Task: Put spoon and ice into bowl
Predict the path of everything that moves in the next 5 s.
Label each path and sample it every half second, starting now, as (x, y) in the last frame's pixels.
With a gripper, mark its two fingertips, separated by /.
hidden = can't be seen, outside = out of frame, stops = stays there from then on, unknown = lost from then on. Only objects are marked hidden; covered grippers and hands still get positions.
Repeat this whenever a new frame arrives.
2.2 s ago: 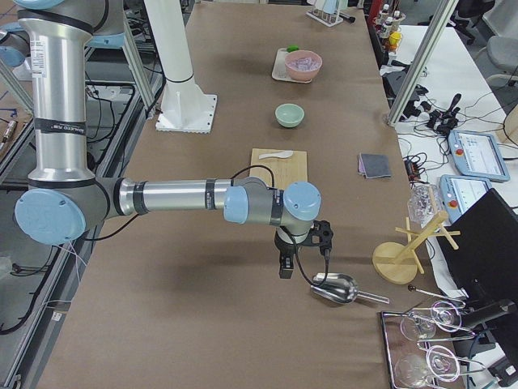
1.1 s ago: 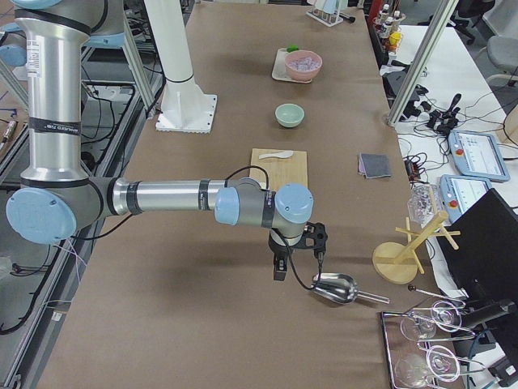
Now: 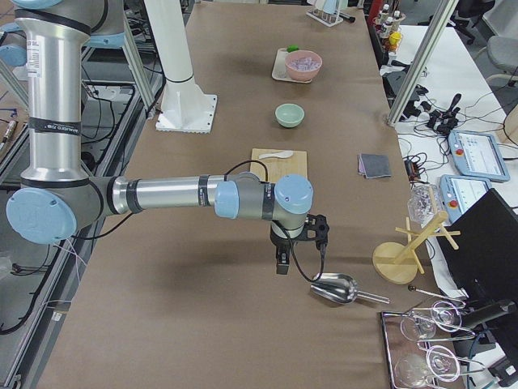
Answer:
robot's left gripper: outside/(284, 0) outside/(284, 1) outside/(284, 1) outside/(284, 2) outside/(284, 3) outside/(283, 3) outside/(288, 4) (303, 4)/(299, 10) (315, 14)/(309, 20) (311, 33)/(308, 40) (304, 54)/(300, 62)
robot's right gripper: (281, 241)/(280, 269) (283, 239)/(283, 268) (283, 239)/(283, 267) (282, 240)/(282, 268) (282, 240)/(282, 268) (282, 239)/(282, 267) (285, 235)/(285, 263) (290, 222)/(292, 249) (293, 198)/(298, 225) (294, 181)/(300, 206) (300, 162)/(303, 186)

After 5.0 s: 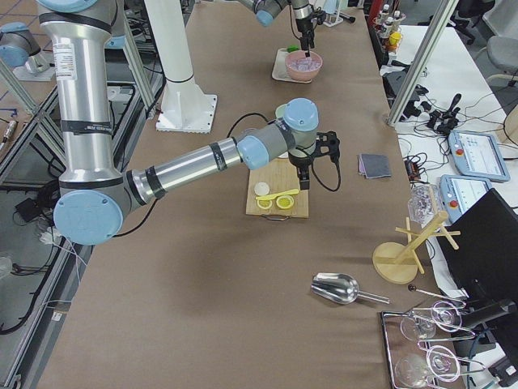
clear ice cube: (308, 66) (308, 66) (308, 66) (308, 66) (308, 66) (309, 65) (313, 61) (312, 69) (311, 78) (304, 89) (296, 100)
robot's left gripper: (304, 55)/(300, 62) (306, 62)/(302, 70) (305, 66)/(303, 71) (304, 68)/(302, 74) (302, 72)/(300, 77) (301, 72)/(300, 74) (307, 64)/(306, 66) (313, 65)/(312, 67) (301, 89)/(301, 90) (293, 107)/(293, 109) (289, 112)/(288, 113)
robot's right gripper: (300, 162)/(304, 186) (302, 149)/(303, 171) (303, 142)/(304, 164) (299, 137)/(301, 158) (296, 137)/(299, 158) (295, 136)/(298, 157) (292, 131)/(294, 151) (282, 132)/(283, 150) (275, 138)/(275, 154) (273, 145)/(274, 158) (273, 149)/(274, 159)

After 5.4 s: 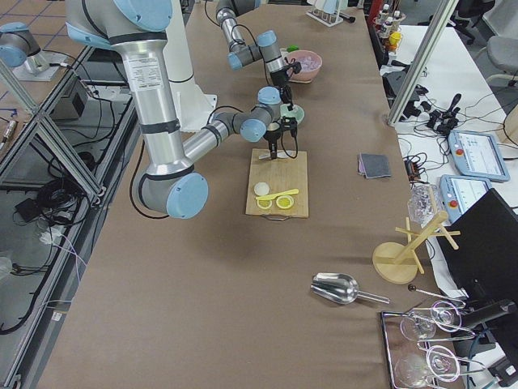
white spoon: (277, 155) (282, 147) (290, 134) (293, 120) (292, 109) (286, 110) (282, 111) (282, 113) stops
clear ice cube: (291, 109) hidden hidden hidden (289, 121) (289, 121) (289, 121) hidden hidden hidden hidden
robot's left gripper: (287, 114)/(286, 115) (286, 115)/(285, 117) (288, 103)/(285, 107) (307, 54)/(302, 59) (320, 23)/(315, 29) (323, 15)/(318, 22) (323, 14)/(318, 21) (323, 12)/(319, 19) (317, 5)/(314, 13) outside/(300, 3) outside/(291, 6)
robot's right gripper: (273, 153)/(274, 158) (278, 149)/(278, 152) (287, 135)/(287, 138) (294, 114)/(294, 117) (283, 106)/(284, 109) (278, 105)/(278, 108) (282, 103)/(283, 110) (299, 102)/(303, 116) (308, 144)/(319, 158) (313, 182)/(322, 200) (307, 226)/(317, 251)

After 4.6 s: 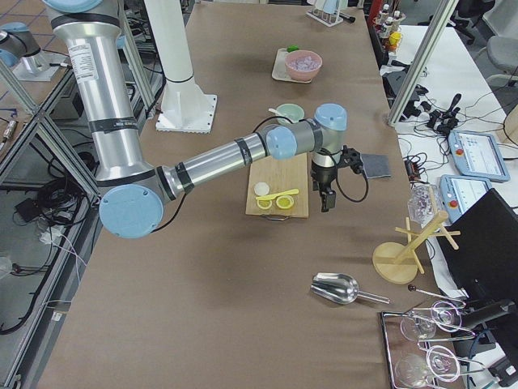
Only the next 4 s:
robot's left gripper: outside/(298, 3) outside/(290, 6) outside/(290, 4) outside/(284, 4) stops
robot's right gripper: (315, 189)/(324, 208) (303, 235)/(311, 261) (287, 256)/(292, 285) (290, 249)/(293, 278) stops

